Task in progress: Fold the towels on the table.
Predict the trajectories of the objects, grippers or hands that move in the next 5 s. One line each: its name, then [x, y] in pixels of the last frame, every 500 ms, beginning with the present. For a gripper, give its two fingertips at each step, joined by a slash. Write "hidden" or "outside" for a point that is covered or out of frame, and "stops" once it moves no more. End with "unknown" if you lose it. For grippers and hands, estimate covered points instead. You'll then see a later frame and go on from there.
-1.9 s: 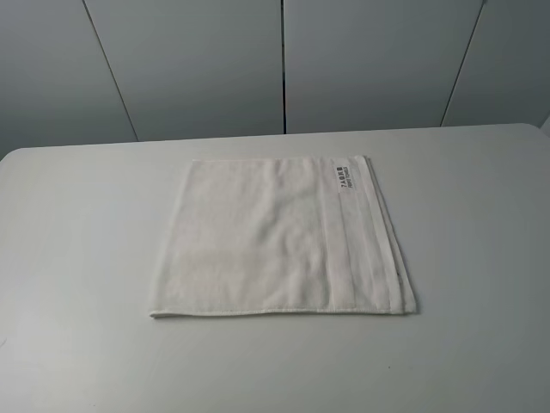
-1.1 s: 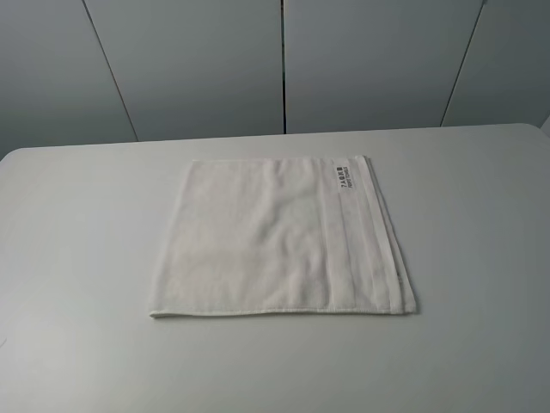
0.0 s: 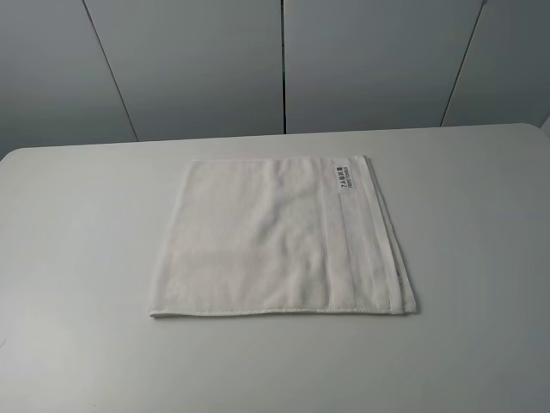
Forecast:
left gripper: outside outside outside [96, 272]/[94, 213] [132, 311]/[136, 257] [156, 336]/[162, 286] [159, 336]/[164, 288] stops
right gripper: outside outside outside [400, 244]/[427, 194] [394, 261]/[417, 211] [392, 277]/[409, 227] [396, 296]/[404, 246] [404, 319]/[401, 266] [413, 338]/[402, 284] [412, 341]/[401, 287] [412, 345]/[400, 291]

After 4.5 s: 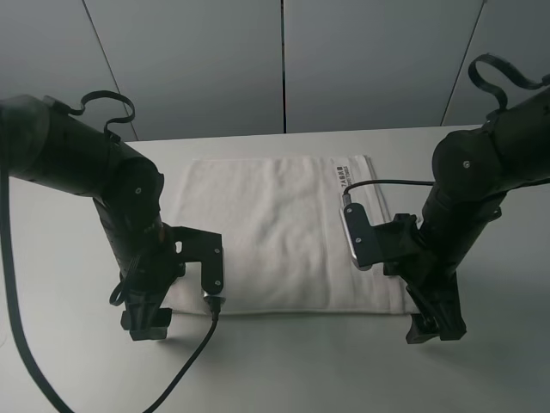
white towel: [280, 238] [280, 238] [279, 238] [278, 237] [278, 238] [285, 247] [285, 248] [286, 236] [289, 229] [294, 223] [294, 216]
left gripper: [160, 336]/[165, 288] [161, 336]/[166, 288] [161, 336]/[166, 289] [164, 310]/[166, 294] [166, 301]/[166, 295] [165, 303]/[165, 297] [160, 288]/[161, 282] [169, 261]/[170, 255] [183, 238]/[182, 232] [200, 217]/[199, 211] [203, 193]/[201, 188]
right gripper: [412, 341]/[401, 286] [412, 345]/[400, 291] [393, 306]/[389, 289] [387, 297]/[385, 290] [382, 299]/[381, 291] [392, 319]/[390, 311] [393, 322]/[393, 314] [389, 291]/[390, 283] [384, 253]/[386, 245] [381, 221]/[383, 214] [377, 196]/[379, 190]

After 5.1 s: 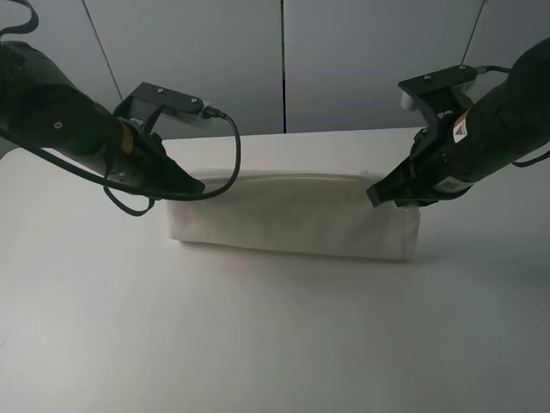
white towel: [294, 214] [291, 209] [288, 203] [289, 206] stops
left gripper: [202, 188]/[200, 182] [200, 177]/[199, 172] [198, 167]/[198, 162] [205, 172]/[201, 160] [211, 176]/[205, 159] [185, 178]/[197, 175] [147, 180]/[188, 184] [152, 181]/[192, 186] [154, 186]/[193, 192] [156, 192]/[193, 198] [157, 194]/[193, 201]
right gripper: [376, 190]/[377, 185] [370, 185]/[372, 180] [364, 180]/[367, 176] [367, 188]/[364, 182] [371, 195]/[361, 188] [374, 211]/[387, 206] [369, 198]/[430, 194] [371, 202]/[436, 198] [369, 206]/[434, 202] [367, 210]/[431, 206] [359, 204]/[420, 202]

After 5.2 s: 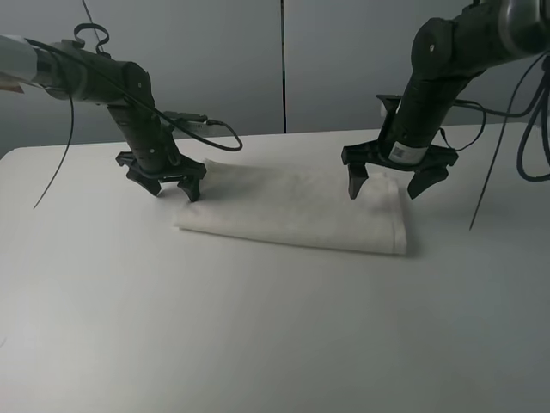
white towel: [290, 208] [290, 208] [290, 208] [288, 208] [289, 205] [282, 200] [259, 193] [241, 183] [235, 175] [232, 177] [228, 180]
left gripper: [157, 194]/[193, 201] [157, 194]/[193, 201] [157, 194]/[193, 201] [157, 195]/[193, 201] [157, 196]/[193, 202] [156, 196]/[192, 203] [155, 197]/[192, 203] [154, 198]/[191, 204] [154, 199]/[191, 206] [153, 197]/[190, 205] [150, 146]/[189, 153]
right gripper: [353, 198]/[412, 198] [354, 212]/[409, 212] [359, 218]/[405, 217] [362, 218]/[377, 214] [364, 205]/[372, 200] [348, 180]/[357, 176] [295, 149]/[307, 146] [252, 129]/[264, 129] [229, 115]/[242, 115] [222, 117]/[235, 117] [223, 118]/[236, 118]

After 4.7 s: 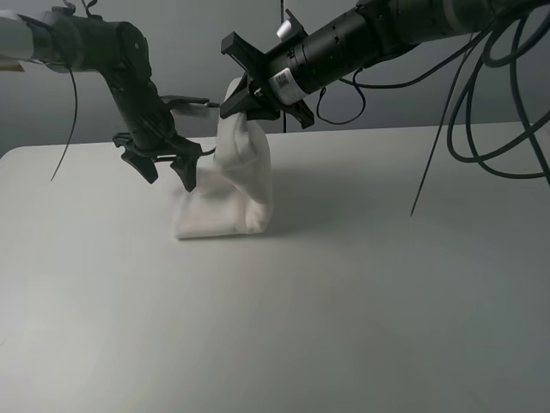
white towel: [230, 177] [227, 181] [238, 199] stops
left gripper: [152, 182]/[190, 191] [149, 117]/[189, 123] [131, 61]/[175, 65] [125, 51]/[171, 56] outside [0, 43]/[7, 50] outside outside outside outside outside
right gripper: [223, 117]/[235, 117] [223, 119]/[236, 119] [190, 87]/[240, 125] [201, 97]/[257, 118] [278, 103]/[338, 89] [353, 116]/[402, 101] [458, 178]/[509, 172] outside outside outside outside

